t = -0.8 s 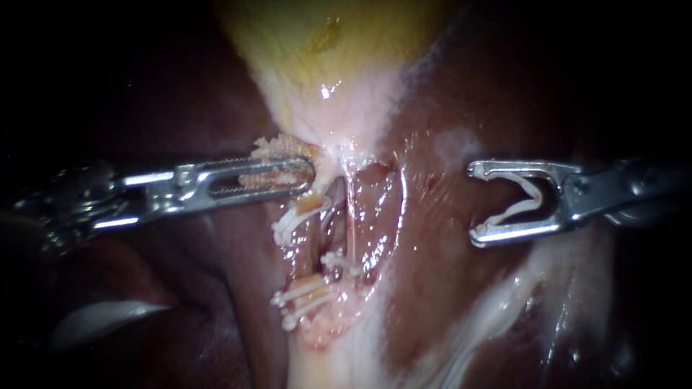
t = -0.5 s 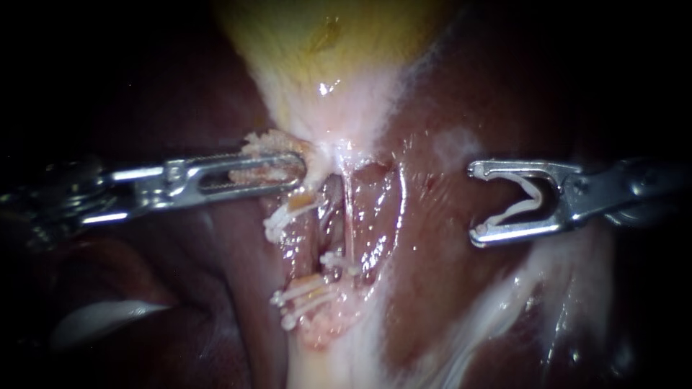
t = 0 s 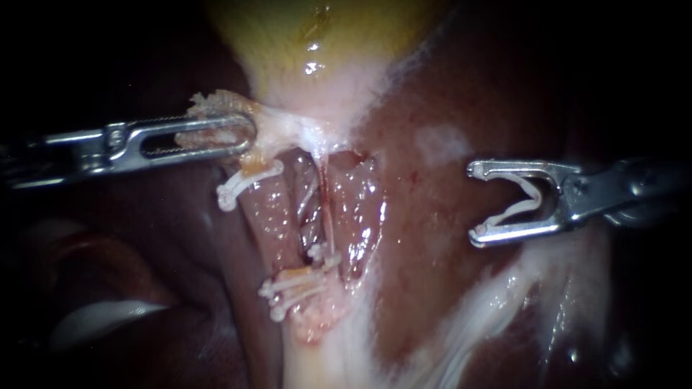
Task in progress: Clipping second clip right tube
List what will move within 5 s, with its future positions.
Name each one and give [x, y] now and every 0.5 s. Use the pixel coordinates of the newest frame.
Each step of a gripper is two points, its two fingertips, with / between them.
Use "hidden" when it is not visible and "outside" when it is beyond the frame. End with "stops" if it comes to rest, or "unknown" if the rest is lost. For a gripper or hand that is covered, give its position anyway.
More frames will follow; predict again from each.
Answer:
white surgical clip: [509, 202] [509, 202] [465, 208] [416, 217] [372, 230] [351, 237] [344, 240] [336, 242] [330, 247] [326, 253] [323, 259]
right gripper: [468, 169]/[471, 239] [467, 170]/[469, 240] [426, 177]/[424, 243] [382, 189]/[376, 250] [342, 207]/[334, 262] [322, 216]/[317, 270] [313, 220]/[309, 271] [304, 224]/[301, 273] [297, 231]/[295, 273] [293, 243]/[291, 272] [289, 255]/[287, 270]

